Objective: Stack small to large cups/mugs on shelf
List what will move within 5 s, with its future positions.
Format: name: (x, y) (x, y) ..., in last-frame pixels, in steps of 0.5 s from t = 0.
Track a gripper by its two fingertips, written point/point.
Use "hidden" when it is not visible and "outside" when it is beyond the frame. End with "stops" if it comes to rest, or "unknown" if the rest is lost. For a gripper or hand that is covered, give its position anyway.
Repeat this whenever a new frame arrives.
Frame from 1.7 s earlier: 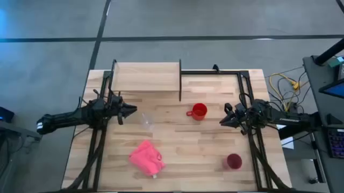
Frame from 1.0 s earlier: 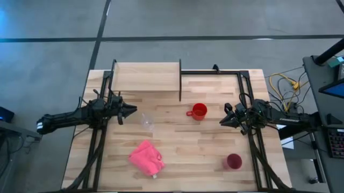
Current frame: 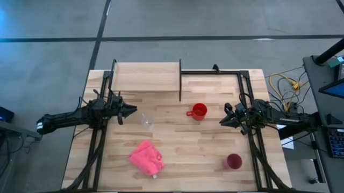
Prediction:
robot's left gripper: (137, 108)/(137, 110) (137, 108)/(137, 110) (137, 108)/(137, 110) (135, 100)/(136, 102) (128, 90)/(128, 92) (116, 81)/(116, 83) (106, 77)/(107, 80) (103, 75)/(103, 78) (103, 76)/(104, 78) (104, 76)/(105, 79) (106, 77)/(107, 80)
robot's right gripper: (220, 124)/(220, 123) (217, 114)/(217, 112) (218, 112)/(218, 112) (238, 107)/(236, 105) (235, 92)/(233, 90) (246, 61)/(244, 59) (214, 99)/(212, 97) (184, 130)/(183, 129) (211, 137)/(212, 135) (223, 129)/(225, 127) (234, 158)/(236, 156)

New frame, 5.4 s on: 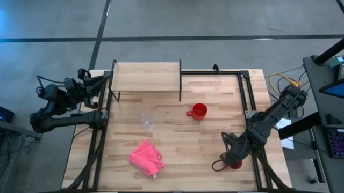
maroon plastic cup: (232, 162) (232, 162) (227, 157) (222, 152) (201, 112) (180, 72) (175, 70) (173, 72) (167, 75) stops
robot's left gripper: (106, 76)/(107, 79) (106, 76)/(106, 79) (106, 76)/(106, 79) (106, 76)/(106, 79) (105, 75)/(105, 77) (117, 75)/(118, 78) (117, 75)/(118, 78) (117, 76)/(118, 78) (127, 71)/(128, 73) (149, 75)/(151, 77) (157, 77)/(159, 78)
robot's right gripper: (232, 161)/(234, 160) (228, 166)/(230, 165) (227, 166)/(228, 165) (219, 160)/(219, 160) (188, 110)/(188, 110) (185, 77)/(185, 77) (185, 78)/(185, 78) (179, 78)/(179, 78) (173, 80)/(173, 80) (169, 82)/(169, 82) (169, 82)/(169, 82)

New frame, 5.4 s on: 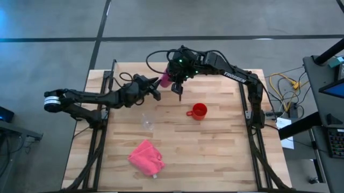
robot's left gripper: (159, 77)/(161, 79) (161, 78)/(163, 79) (159, 74)/(160, 75) (162, 75)/(164, 76) (165, 76)/(166, 77) (165, 78)/(167, 79) (166, 78)/(168, 79) (166, 77)/(167, 78) (164, 75)/(166, 76) (162, 73)/(164, 74) (155, 76)/(157, 77)
robot's right gripper: (168, 81)/(168, 81) (166, 78)/(166, 78) (170, 80)/(170, 80) (168, 79)/(168, 79) (168, 78)/(168, 78) (167, 79)/(167, 79) (165, 77)/(165, 76) (165, 77)/(166, 76) (165, 74)/(166, 73) (165, 72)/(165, 71) (178, 84)/(179, 82)

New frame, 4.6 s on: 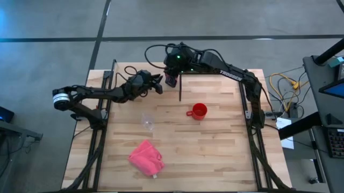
robot's left gripper: (161, 73)/(163, 74) (153, 80)/(155, 82) (150, 94)/(150, 96) stops
robot's right gripper: (164, 72)/(165, 70) (184, 90)/(185, 88) (192, 108)/(193, 107) (198, 116)/(199, 114) (195, 117)/(196, 116) (196, 116)/(196, 115) (188, 112)/(188, 112) (190, 108)/(190, 107) (201, 109)/(201, 108) stops

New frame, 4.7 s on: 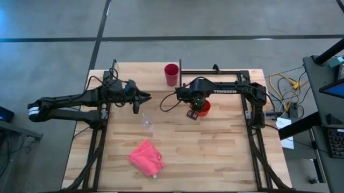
red mug: (202, 108) (202, 106) (202, 107) (201, 106) (194, 105) (178, 103) (162, 101) stops
robot's right gripper: (198, 110)/(198, 109) (200, 111)/(200, 110) (199, 111)/(199, 110) (199, 112)/(200, 111) (193, 109)/(193, 109) (176, 100)/(176, 100) (167, 105)/(167, 105) stops

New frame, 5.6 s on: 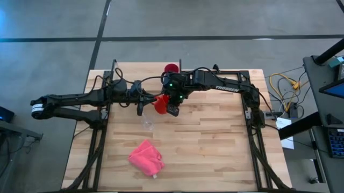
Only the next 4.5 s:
red mug: (162, 104) (160, 102) (158, 100) (156, 98) (152, 85) (150, 76) stops
robot's left gripper: (156, 96)/(156, 96) (156, 95)/(156, 96) (155, 97)/(155, 98) (148, 92)/(148, 92) (138, 76)/(138, 77) (142, 77)/(143, 77) (142, 78)/(144, 79) (139, 76)/(142, 78) (136, 92)/(138, 94) (139, 109)/(140, 111)
robot's right gripper: (166, 107)/(166, 107) (166, 108)/(166, 106) (169, 107)/(170, 105) (176, 108)/(177, 106) stops

